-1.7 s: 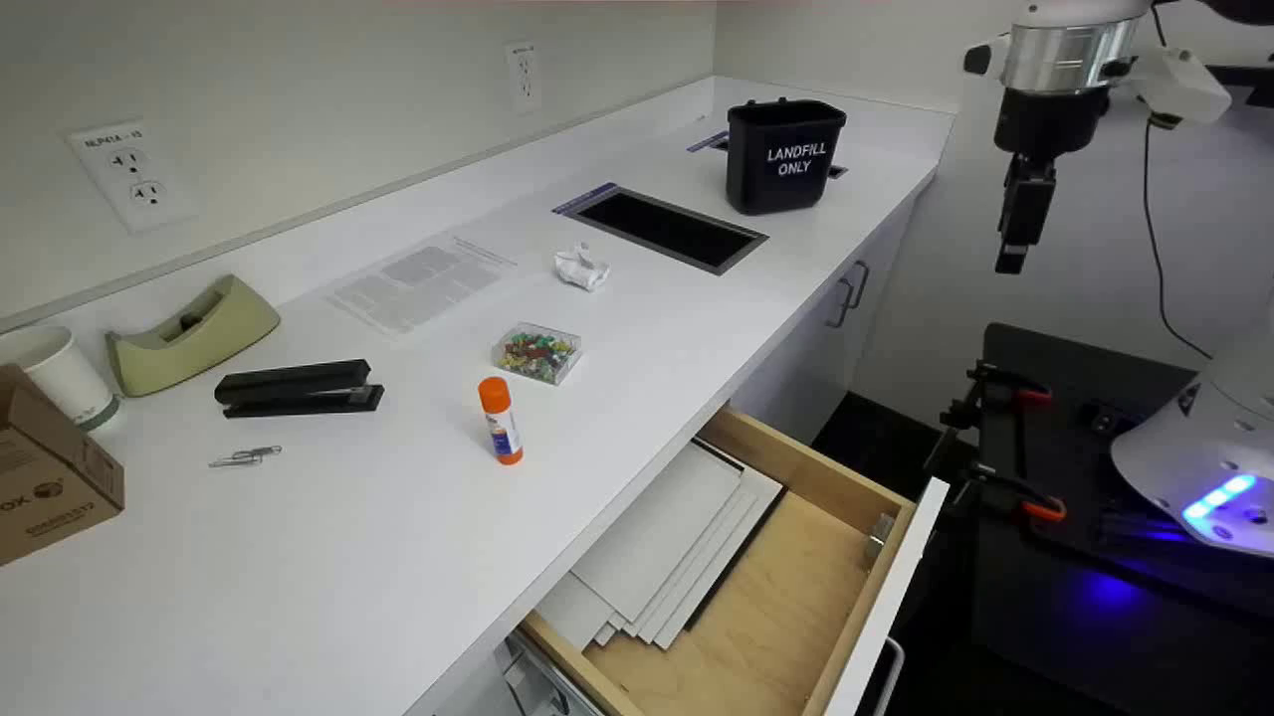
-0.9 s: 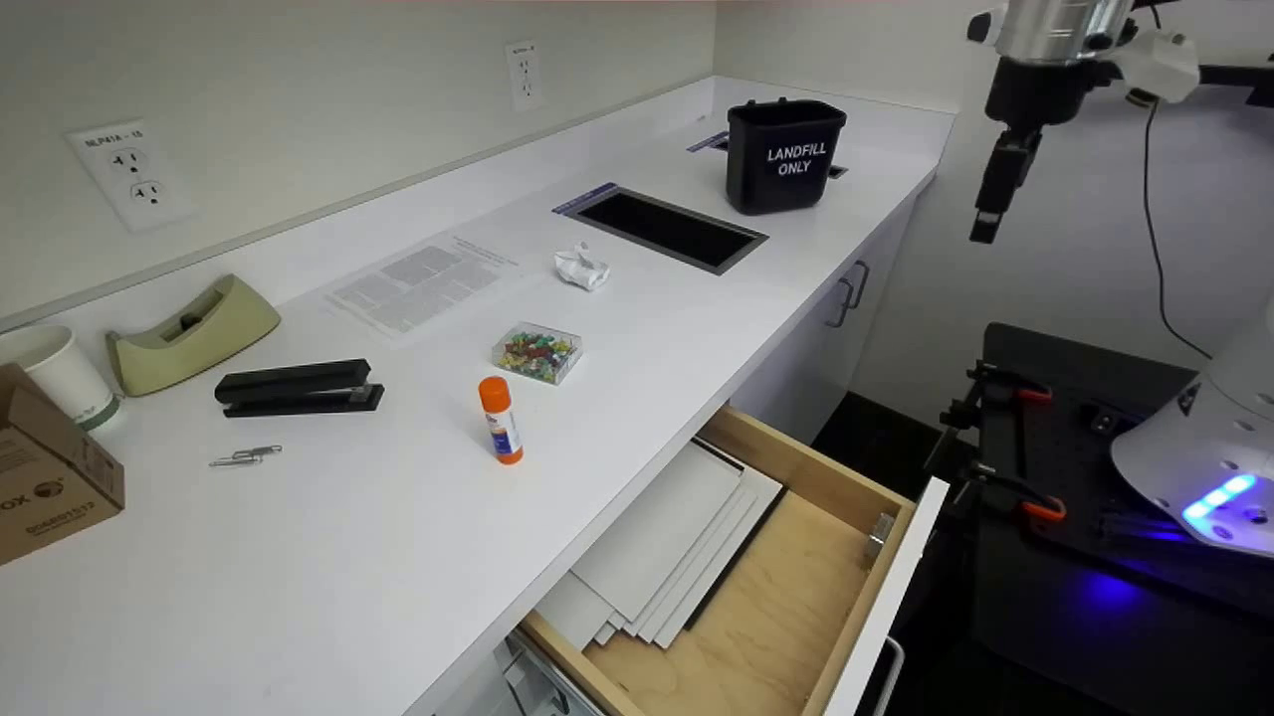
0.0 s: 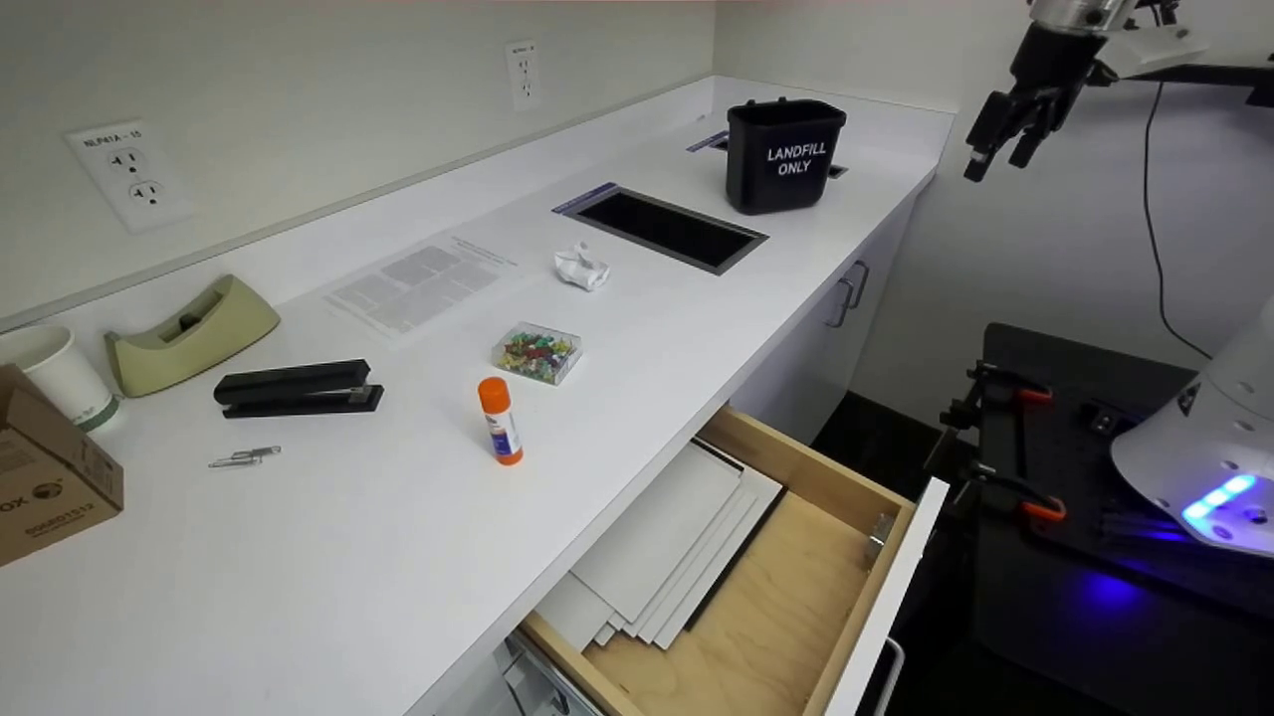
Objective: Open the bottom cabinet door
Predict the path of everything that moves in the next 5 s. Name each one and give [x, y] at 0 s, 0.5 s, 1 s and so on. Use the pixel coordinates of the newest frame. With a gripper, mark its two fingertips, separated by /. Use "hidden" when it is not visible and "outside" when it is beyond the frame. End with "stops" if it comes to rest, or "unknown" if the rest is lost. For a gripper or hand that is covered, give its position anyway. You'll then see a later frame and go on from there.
gripper: [1011, 165]/[972, 178] [1027, 192]/[979, 189] [1017, 250]/[967, 228] [1010, 253]/[961, 230] [998, 250]/[957, 215] [971, 267]/[944, 228] [959, 280]/[933, 243] [932, 289]/[915, 251] [910, 299]/[899, 265] [892, 297]/[881, 265] [876, 293]/[867, 263]

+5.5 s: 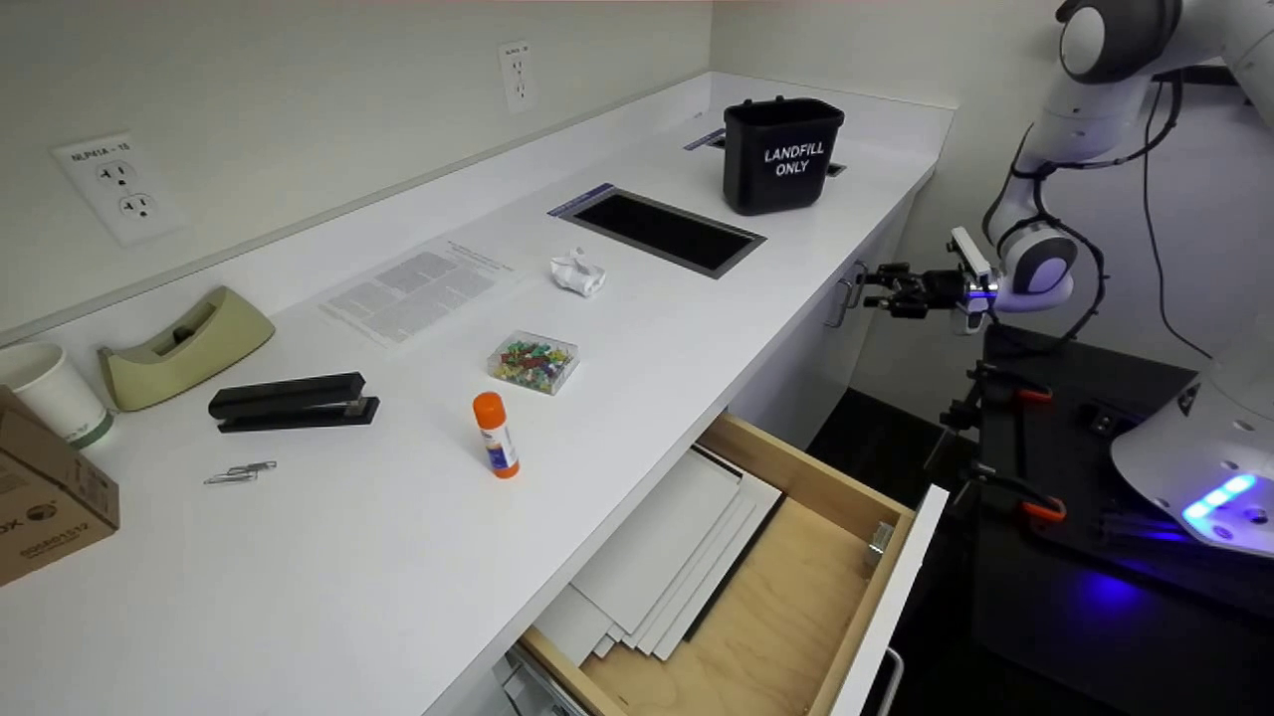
white cabinet door: [862, 312] [862, 314] [865, 317] [885, 325] [914, 332] [935, 334] [946, 332] stops
gripper: [865, 304]/[857, 281] [858, 288]/[857, 282] [865, 288]/[865, 285] [920, 300]/[919, 297] [978, 306]/[976, 302] [1034, 301]/[1031, 297] [1051, 302]/[1035, 279] [1115, 283]/[1077, 251] [1180, 249]/[1129, 216] [1186, 225]/[1133, 192] [1171, 173]/[1122, 138]

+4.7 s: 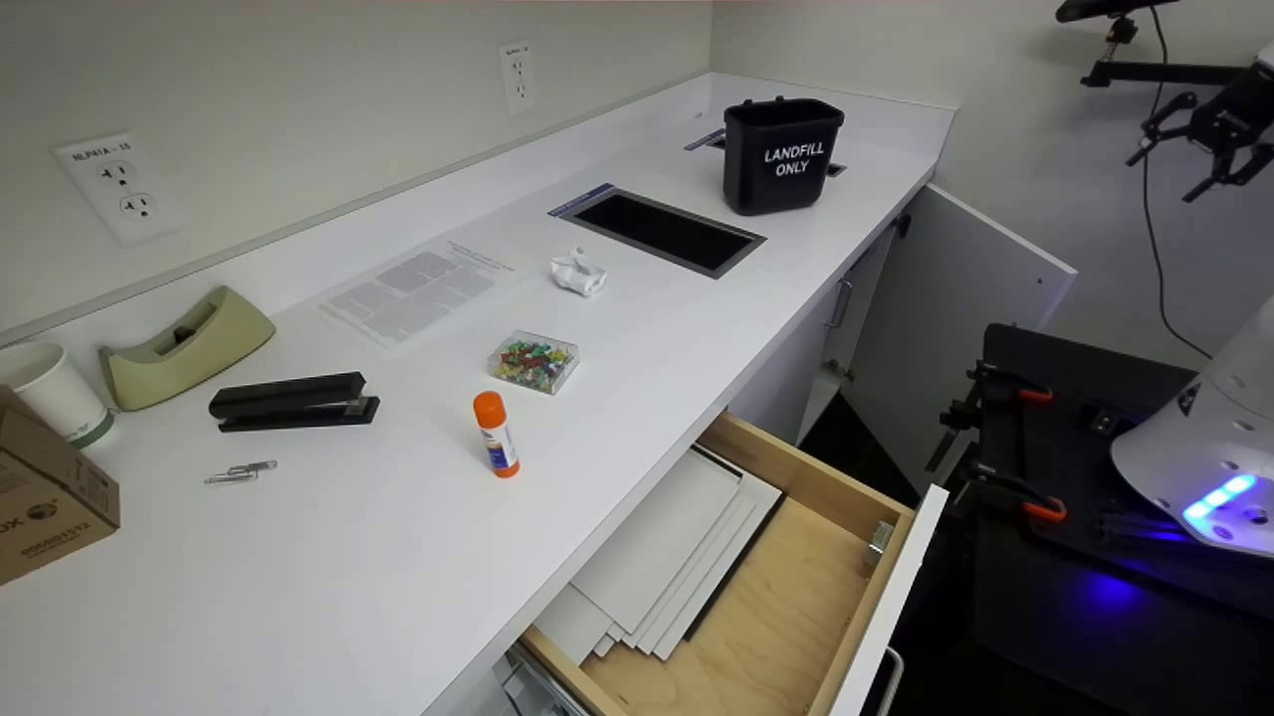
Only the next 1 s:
gripper: [1180, 199]/[1129, 166] [1173, 172]/[1124, 136] [1141, 139]/[1097, 107]

